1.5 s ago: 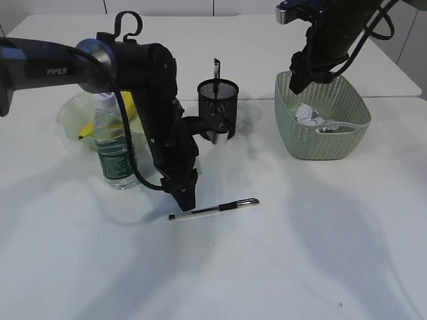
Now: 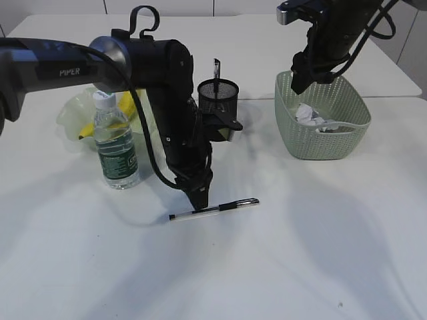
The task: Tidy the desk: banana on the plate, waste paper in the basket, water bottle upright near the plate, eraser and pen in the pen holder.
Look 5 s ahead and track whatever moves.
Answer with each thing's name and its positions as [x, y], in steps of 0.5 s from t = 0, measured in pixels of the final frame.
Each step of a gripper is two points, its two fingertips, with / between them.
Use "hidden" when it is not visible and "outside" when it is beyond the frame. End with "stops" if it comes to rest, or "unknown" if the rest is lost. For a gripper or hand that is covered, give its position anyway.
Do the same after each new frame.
robot's left gripper: [198, 192]/[204, 203] [202, 195]/[209, 205] [203, 196]/[210, 206] [208, 199]/[215, 209] [207, 198]/[216, 209] [208, 197]/[217, 210] [214, 182]/[224, 196] [226, 184]/[236, 199] [227, 190]/[237, 205] [226, 195]/[236, 210] [228, 201]/[238, 215]

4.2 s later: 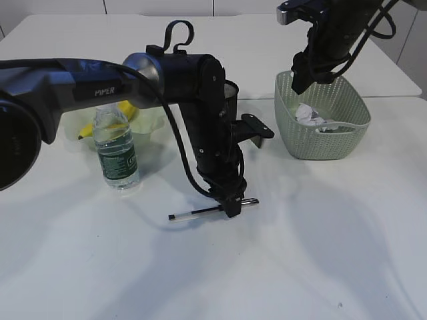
black and clear pen: [214, 209] [214, 210] [215, 210] [214, 211] [213, 212] [212, 213] [215, 210] [234, 185] [254, 148] [269, 112] [270, 88]
robot's left gripper: [227, 193]/[237, 207] [226, 196]/[236, 210] [229, 203]/[239, 217] [225, 205]/[234, 218] [222, 205]/[229, 216] [220, 207]/[223, 212] [223, 209]/[224, 212] [249, 171]/[250, 173] [257, 154]/[259, 156] [276, 102]/[278, 104] [285, 73]/[286, 75]
robot's right gripper: [296, 91]/[312, 79] [296, 91]/[312, 79] [296, 91]/[312, 79] [296, 91]/[312, 79] [296, 91]/[312, 79] [296, 91]/[312, 79] [296, 91]/[312, 79] [296, 91]/[312, 79] [301, 91]/[316, 79] [308, 90]/[324, 77] [311, 87]/[327, 73]

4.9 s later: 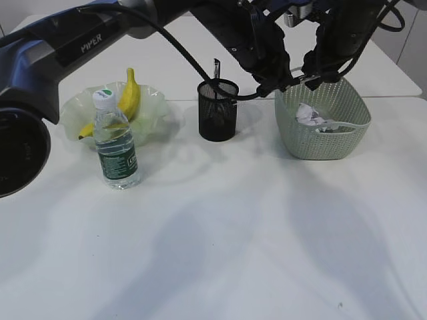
black and clear pen: [270, 90] [269, 83] [270, 83] [259, 81] [240, 81] [227, 77] [216, 69] [222, 57] [242, 37] [251, 23] [251, 17]
robot's left gripper: [285, 76]/[287, 78] [280, 68]/[281, 70] [279, 72]/[280, 73] [267, 70]/[269, 71] [248, 70]/[249, 71] [228, 70]/[229, 71] [212, 61]/[213, 62] [228, 48]/[229, 49] [250, 23]/[252, 23] outside outside
robot's right gripper: [309, 87]/[325, 74] [312, 82]/[328, 68] [317, 55]/[337, 42] [353, 36]/[376, 26] [363, 36]/[387, 25] [363, 36]/[387, 25] [363, 36]/[387, 25] [363, 35]/[387, 24] [362, 33]/[386, 23] [354, 35]/[378, 26] [329, 40]/[353, 38]

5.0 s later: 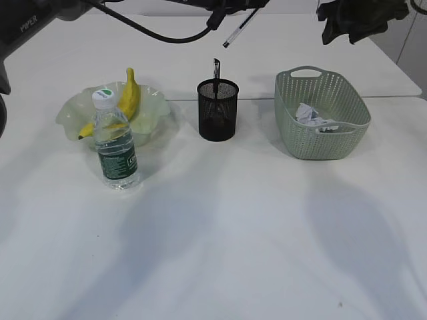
black and clear pen: [251, 17] [249, 14] [249, 11] [248, 10] [247, 6] [246, 5] [245, 3] [246, 2] [249, 0] [253, 0] [256, 0]
robot's right gripper: [327, 40]/[350, 38] [304, 36]/[326, 40] [297, 35]/[318, 41] [296, 7]/[313, 22] outside/[296, 2] outside outside outside outside outside outside

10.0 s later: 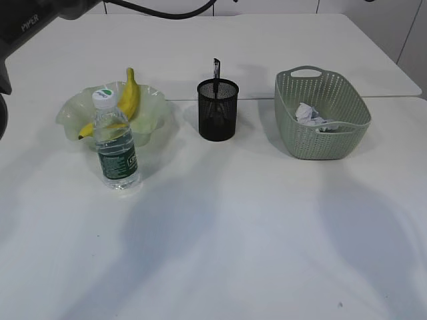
black and clear pen: [256, 0] [258, 0] [258, 0] [248, 6] [234, 40] [232, 47] [229, 57] [224, 72] [219, 89] [214, 105] [214, 105]
robot's right gripper: outside outside outside outside [229, 2]/[232, 2] [224, 19]/[227, 18] [224, 22]/[227, 22] [220, 40]/[223, 40] [218, 40]/[225, 40] [218, 23]/[225, 22] outside

